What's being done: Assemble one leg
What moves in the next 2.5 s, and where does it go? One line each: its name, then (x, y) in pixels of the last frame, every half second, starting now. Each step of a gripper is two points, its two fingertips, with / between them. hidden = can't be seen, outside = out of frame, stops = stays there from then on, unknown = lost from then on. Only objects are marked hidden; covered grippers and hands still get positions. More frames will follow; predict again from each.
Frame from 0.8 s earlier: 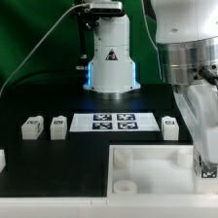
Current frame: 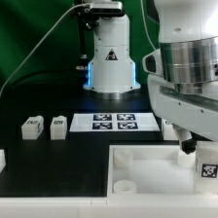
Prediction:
white table leg with tags: (208, 170) (208, 170) (206, 170) (203, 170) (208, 170) (207, 170)
white square tabletop: (162, 175) (162, 175) (161, 173) (158, 171) (162, 170) (161, 175)
gripper: (191, 154)/outside (191, 161)/outside (199, 162)/outside (193, 159)/(209, 167) (210, 158)/(213, 169) (212, 156)/(212, 170)

